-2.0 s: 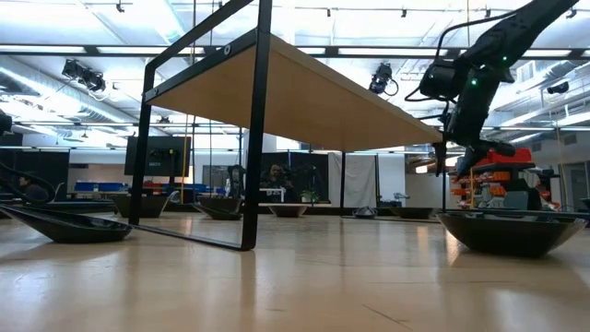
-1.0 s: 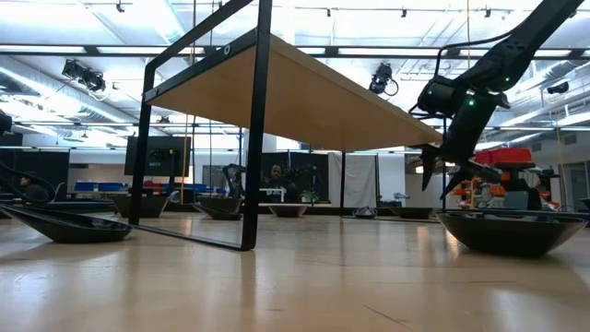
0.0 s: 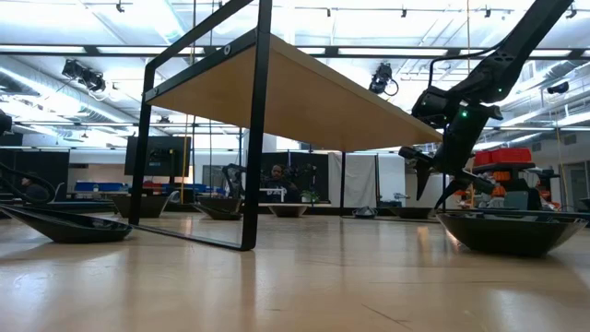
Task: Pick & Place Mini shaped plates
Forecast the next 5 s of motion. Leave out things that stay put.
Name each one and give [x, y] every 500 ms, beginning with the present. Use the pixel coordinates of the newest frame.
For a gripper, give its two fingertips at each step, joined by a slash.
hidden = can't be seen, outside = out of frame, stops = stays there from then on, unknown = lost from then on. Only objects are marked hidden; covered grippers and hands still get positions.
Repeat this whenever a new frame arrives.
black oval mini plate: [412, 213] [412, 213] [412, 213] [410, 213] [411, 212] [409, 209] [409, 197] [406, 162] [392, 114] [378, 66] [366, 26]
robot's right gripper: [416, 200]/[432, 209] [417, 201]/[433, 209] [417, 204]/[433, 212] [422, 207]/[430, 211] [430, 210]/[431, 211] [430, 208]/[430, 208] [427, 191]/[427, 191] [433, 163]/[433, 163] [417, 116]/[417, 116] [395, 68]/[395, 68] [380, 35]/[380, 35]

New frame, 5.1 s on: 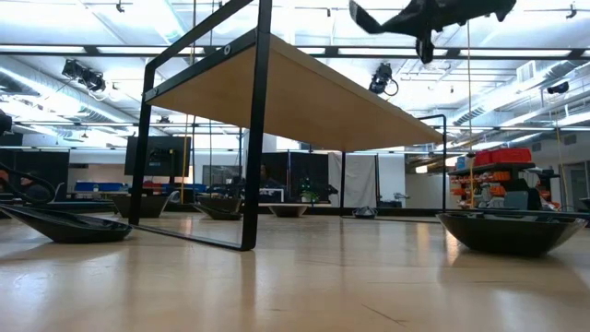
black oval mini plate: [364, 18] [375, 3] [358, 1] [348, 22] [362, 72] [360, 75] [358, 79] hidden hidden hidden hidden
robot's right gripper: [379, 27]/[379, 27] [379, 6]/[379, 6] [356, 4]/[356, 4] [343, 38]/[343, 38] [342, 86]/[342, 86] [342, 89]/[342, 89] [341, 96]/[341, 96] [339, 97]/[339, 98] [337, 94]/[334, 98] [337, 69]/[334, 74] [358, 67]/[358, 72]

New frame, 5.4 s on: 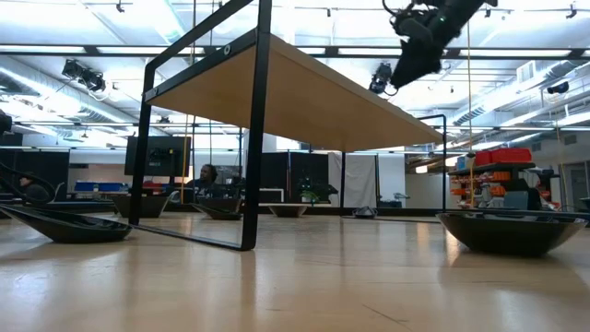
robot's right gripper: [388, 85]/[393, 89] [416, 106]/[425, 110] [435, 129]/[448, 134] [438, 141]/[454, 149] [450, 147]/[468, 153] [451, 159]/[469, 164] [460, 187]/[479, 193] [462, 203]/[482, 209] [462, 214]/[482, 220] [460, 217]/[479, 223] [464, 218]/[474, 221]

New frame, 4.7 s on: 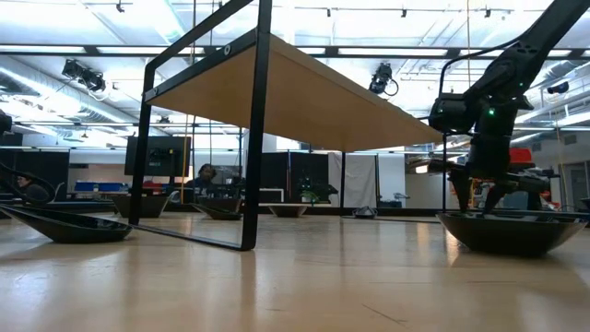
black square mini plate: [455, 216] [454, 216] [451, 214] [445, 198] [436, 158] [406, 101] [363, 73] [327, 44] [310, 30] [308, 25] [301, 39]
robot's right gripper: [461, 217]/[478, 223] [464, 218]/[469, 220] [462, 217]/[463, 217] [455, 198]/[455, 198] [448, 154]/[448, 154] [411, 100]/[411, 100] [371, 76]/[371, 76] [332, 49]/[332, 49] [323, 35]/[323, 35] [323, 34]/[323, 34] [319, 49]/[319, 49]

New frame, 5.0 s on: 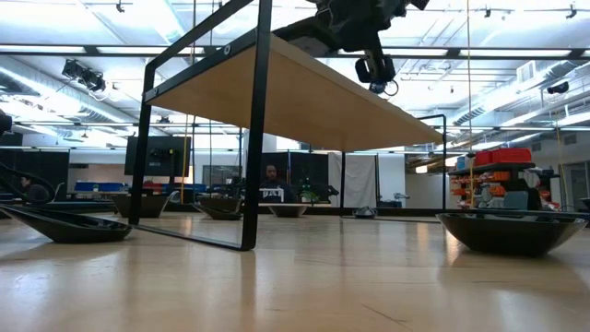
black square mini plate: [301, 39] [304, 57] [307, 65] [309, 68] [309, 68] [310, 61] [313, 49] hidden hidden hidden hidden
robot's right gripper: [319, 49]/[319, 49] [317, 68]/[317, 68] [316, 79]/[316, 79] [319, 84]/[319, 84] [319, 87]/[319, 87] [318, 76]/[318, 76] [326, 64]/[326, 64] [320, 84]/[320, 84] [319, 89]/[319, 89] stops

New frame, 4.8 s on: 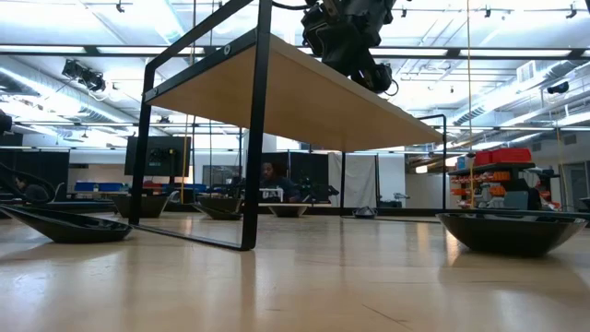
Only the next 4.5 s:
robot's right gripper: [318, 88]/[318, 89] [319, 89]/[320, 91] [318, 88]/[321, 92] [314, 79]/[321, 90] [318, 68]/[324, 78] [315, 67]/[320, 77] [312, 43]/[315, 55] [307, 55]/[308, 57] [303, 79]/[303, 79] [309, 89]/[309, 89]

